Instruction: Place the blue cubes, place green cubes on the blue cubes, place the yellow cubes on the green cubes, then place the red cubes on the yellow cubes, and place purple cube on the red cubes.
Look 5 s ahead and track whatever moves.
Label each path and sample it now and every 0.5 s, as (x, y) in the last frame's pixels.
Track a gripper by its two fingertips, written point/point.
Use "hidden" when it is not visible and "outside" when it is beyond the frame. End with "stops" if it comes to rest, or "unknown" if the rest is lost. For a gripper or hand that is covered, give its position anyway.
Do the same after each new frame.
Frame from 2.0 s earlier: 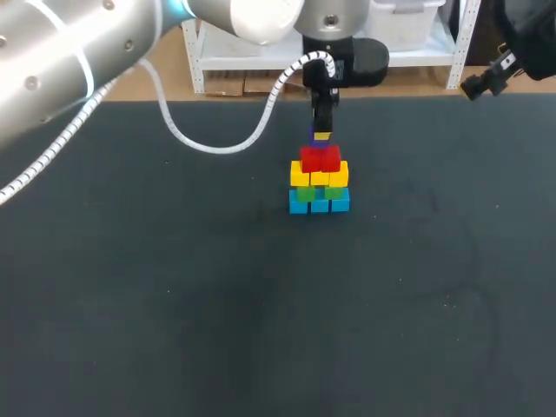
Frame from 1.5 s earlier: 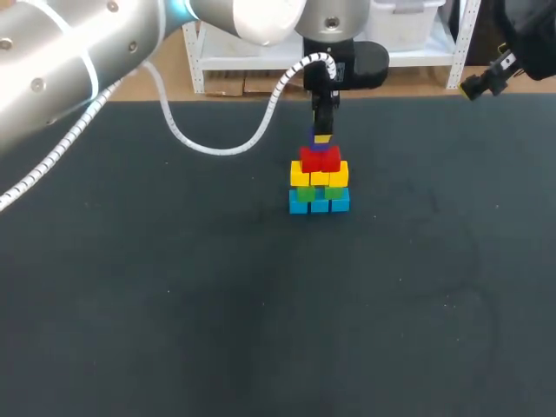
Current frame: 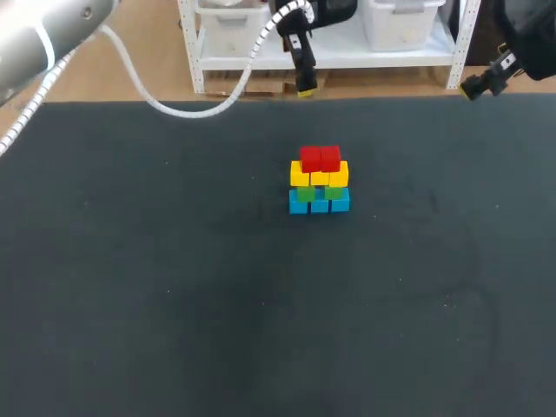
robot's left gripper: (290, 50)/(303, 92) (265, 56)/(263, 101) (242, 73)/(228, 118) (255, 85)/(256, 128) (240, 95)/(246, 133) (245, 101)/(259, 136) (237, 97)/(260, 125) (233, 85)/(264, 108) (222, 71)/(260, 93) (182, 69)/(228, 85) (162, 73)/(210, 89)

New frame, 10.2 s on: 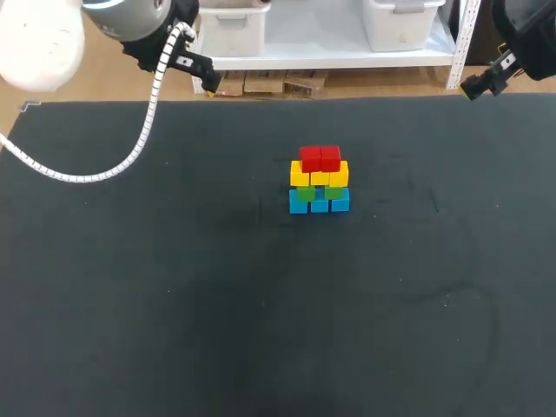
robot's right gripper: (465, 89)/(504, 54) (465, 89)/(504, 54) (465, 89)/(504, 54) (465, 89)/(504, 54) (465, 89)/(504, 54) (465, 89)/(504, 54) (467, 93)/(497, 48) (416, 81)/(445, 41) (354, 83)/(392, 71) (321, 106)/(367, 105) (307, 126)/(357, 125)

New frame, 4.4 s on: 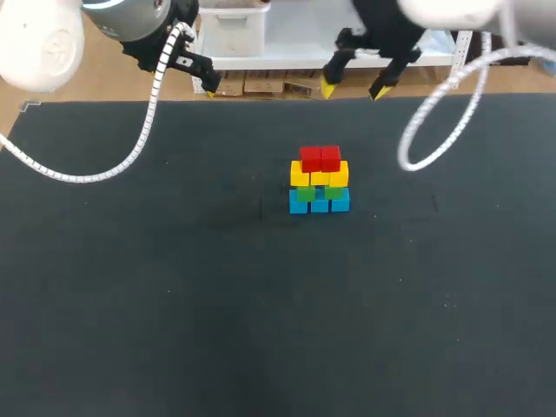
robot's right gripper: (328, 98)/(372, 98) (308, 122)/(357, 120) (303, 146)/(352, 145) (297, 157)/(345, 158) (297, 168)/(345, 170) (296, 174)/(344, 173) (315, 173)/(337, 173) (325, 176)/(326, 176) (327, 162)/(327, 162) (330, 143)/(331, 143) (312, 150)/(335, 151)

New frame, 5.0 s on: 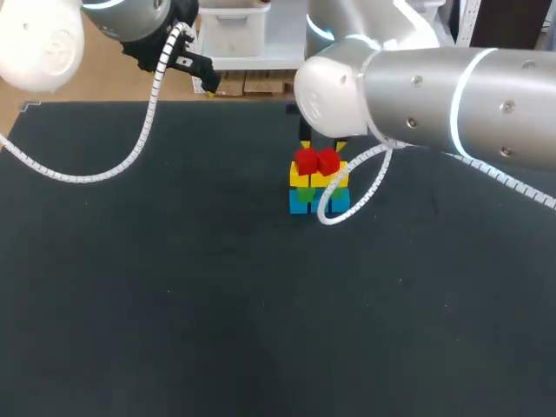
robot's right gripper: (312, 150)/(335, 151) (296, 161)/(342, 162) (294, 170)/(340, 170) (300, 179)/(336, 178) (314, 180)/(324, 180) (323, 159)/(324, 159) (321, 152)/(329, 152) (302, 170)/(344, 168) (300, 180)/(346, 178) (307, 187)/(342, 185) (317, 184)/(333, 183)

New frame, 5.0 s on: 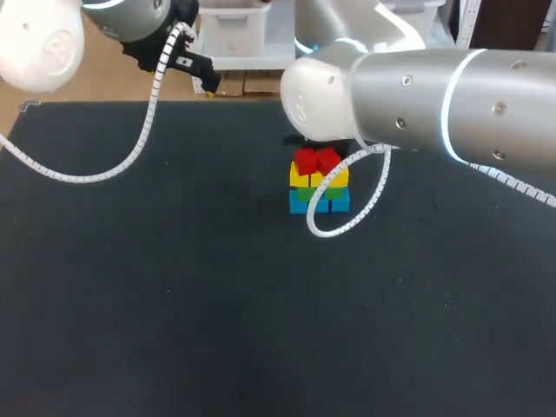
purple cube: hidden hidden (326, 144) (326, 127) (323, 111) (330, 118) (334, 129) (328, 137) (324, 139) stops
robot's right gripper: (317, 184)/(333, 183) (312, 177)/(328, 176) (319, 149)/(335, 149) (318, 125)/(335, 124) (314, 115)/(331, 114) (327, 116)/(345, 116) (327, 131)/(346, 130) (319, 139)/(338, 138) (316, 141)/(335, 139) stops

